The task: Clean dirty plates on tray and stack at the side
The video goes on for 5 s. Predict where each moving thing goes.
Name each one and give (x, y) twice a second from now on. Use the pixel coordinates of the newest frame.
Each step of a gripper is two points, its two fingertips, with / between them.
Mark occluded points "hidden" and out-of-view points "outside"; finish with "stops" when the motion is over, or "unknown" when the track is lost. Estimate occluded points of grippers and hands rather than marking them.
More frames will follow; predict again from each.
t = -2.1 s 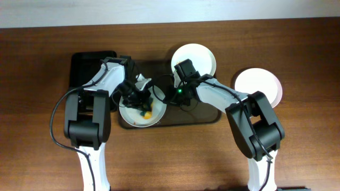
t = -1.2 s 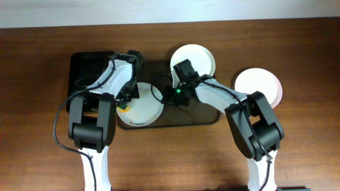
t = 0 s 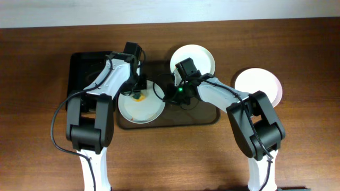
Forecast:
yellow-green sponge: (139, 94) (132, 88) (125, 81) (122, 78) (124, 74) (124, 74) (124, 74) (125, 78) (130, 85) (138, 92) (146, 100)
pale grey plate: (141, 102) (143, 103) (144, 105) (159, 90) (177, 76) (174, 69) (168, 78) (157, 91) (153, 93) (155, 90) (157, 88)
robot's left gripper: (137, 95)/(137, 95) (124, 116)/(124, 116) (126, 80)/(126, 80) (120, 76)/(120, 76) (125, 71)/(125, 71) (125, 71)/(125, 71) (125, 71)/(125, 71) (126, 74)/(126, 74) (134, 92)/(134, 92) (143, 105)/(143, 105) (147, 103)/(147, 103)
robot's right gripper: (165, 100)/(165, 101) (164, 103)/(164, 103) (164, 103)/(166, 103) (178, 98)/(179, 98) (204, 75)/(204, 75) (193, 76)/(193, 76) (186, 80)/(186, 80) (175, 98)/(175, 98) (177, 92)/(178, 92) stops

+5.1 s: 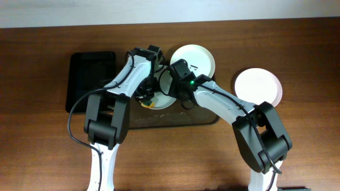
yellow-green sponge: (148, 101) (146, 91) (146, 82) (144, 83) (144, 96) (145, 102) (144, 101) (142, 100) (141, 99) (142, 99) (149, 100)
pale grey plate: (157, 88) (158, 81) (158, 80) (155, 85) (155, 90) stops
robot's left gripper: (147, 100)/(147, 100) (144, 88)/(144, 88) (141, 78)/(141, 78) (142, 80)/(142, 80) (146, 95)/(146, 95) (149, 103)/(149, 103) (145, 98)/(145, 98) (142, 98)/(142, 98) (142, 98)/(142, 98) (144, 98)/(144, 98) (151, 101)/(151, 101)

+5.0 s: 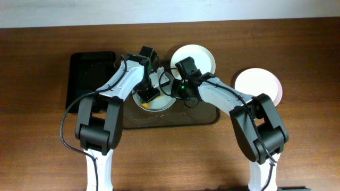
yellow-green sponge: (149, 100) (144, 88) (141, 78) (130, 70) (121, 70) stops
pale grey plate: (155, 91) (154, 89) (153, 91) (154, 96) (160, 88) (174, 72) (195, 69) (220, 74) (233, 78) (243, 82) (253, 86)
robot's left gripper: (151, 101)/(151, 101) (146, 88)/(146, 88) (139, 80)/(139, 80) (131, 63)/(131, 63) (117, 63)/(118, 63) (119, 67)/(119, 67) stops
robot's right gripper: (176, 94)/(176, 94) (176, 94)/(176, 94) (175, 94)/(175, 94) (175, 97)/(175, 97) (184, 81)/(185, 81) (193, 73)/(193, 73) (197, 72)/(197, 72) (233, 72)/(233, 72) (280, 89)/(280, 89) (268, 90)/(279, 97) (219, 63)/(230, 68)

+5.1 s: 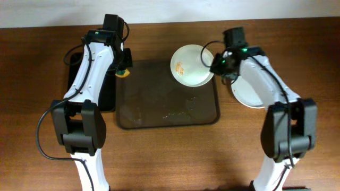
yellow-green sponge: (123, 72) (112, 80) (102, 88) (101, 96) (103, 84) (120, 73) (133, 75) stops
cream white plate: (193, 65) (192, 65) (191, 65) (182, 70) (175, 78) (174, 81) (171, 82) (165, 86) (156, 91) (154, 94) (153, 96)
robot's left gripper: (121, 67)/(121, 67) (122, 69)/(122, 69) (91, 77)/(91, 77) (104, 96)/(104, 96) (103, 86)/(103, 86) (123, 67)/(123, 67) (136, 70)/(136, 70) stops
robot's right gripper: (213, 68)/(222, 72) (208, 79)/(215, 82) (204, 81)/(208, 83) (194, 85)/(198, 86) (187, 88)/(197, 91) (187, 78)/(207, 82) (190, 81)/(195, 82) (178, 96)/(179, 96) (175, 84)/(187, 83) (170, 89)/(175, 87) (174, 92)/(174, 92)

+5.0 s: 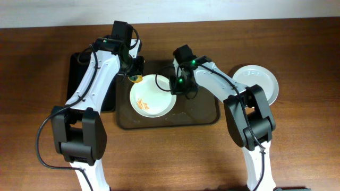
yellow-green sponge: (135, 76) (137, 84) (142, 86) (146, 86) (152, 86) (146, 83) (147, 91) (143, 91) (148, 98) (143, 88) (147, 97)
cream white plate: (153, 96) (156, 90) (158, 82) (159, 81) (159, 81) (158, 84) (158, 87) (155, 90) stops
robot's left gripper: (137, 71)/(137, 71) (139, 80)/(139, 80) (143, 84)/(143, 84) (148, 84)/(148, 84) (149, 77)/(149, 77) (141, 86)/(141, 86) (147, 85)/(147, 85) (136, 92)/(136, 92) (154, 96)/(154, 96) (138, 86)/(138, 86) (153, 101)/(153, 101)
robot's right gripper: (174, 92)/(174, 92) (178, 94)/(178, 94) (179, 88)/(180, 89) (180, 88)/(180, 88) (180, 88)/(180, 88) (179, 88)/(179, 88) (180, 93)/(180, 93) (176, 95)/(176, 95) stops

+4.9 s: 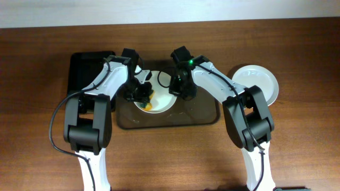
yellow-green sponge: (147, 102) (149, 79) (144, 96) (137, 82) (131, 68) (130, 69) (130, 70) (128, 72) (124, 76) (106, 71) (98, 75)
cream white plate: (155, 92) (155, 91) (155, 91) (161, 83) (167, 75) (178, 72) (184, 58) (191, 67) (208, 67) (248, 71) (253, 83)
robot's left gripper: (148, 102)/(148, 102) (148, 79)/(148, 79) (145, 96)/(145, 96) (142, 68)/(142, 68) (133, 69)/(133, 69) (131, 71)/(131, 71) (131, 72)/(131, 72) (131, 72)/(131, 72) (125, 77)/(125, 77) (103, 71)/(103, 71) (98, 72)/(98, 72)
robot's right gripper: (176, 96)/(177, 96) (177, 96)/(177, 96) (177, 96)/(177, 96) (177, 96)/(177, 96) (191, 73)/(191, 73) (199, 68)/(199, 68) (199, 61)/(199, 61) (197, 66)/(197, 66) (231, 69)/(231, 69) (275, 80)/(275, 80) (274, 89)/(284, 95)

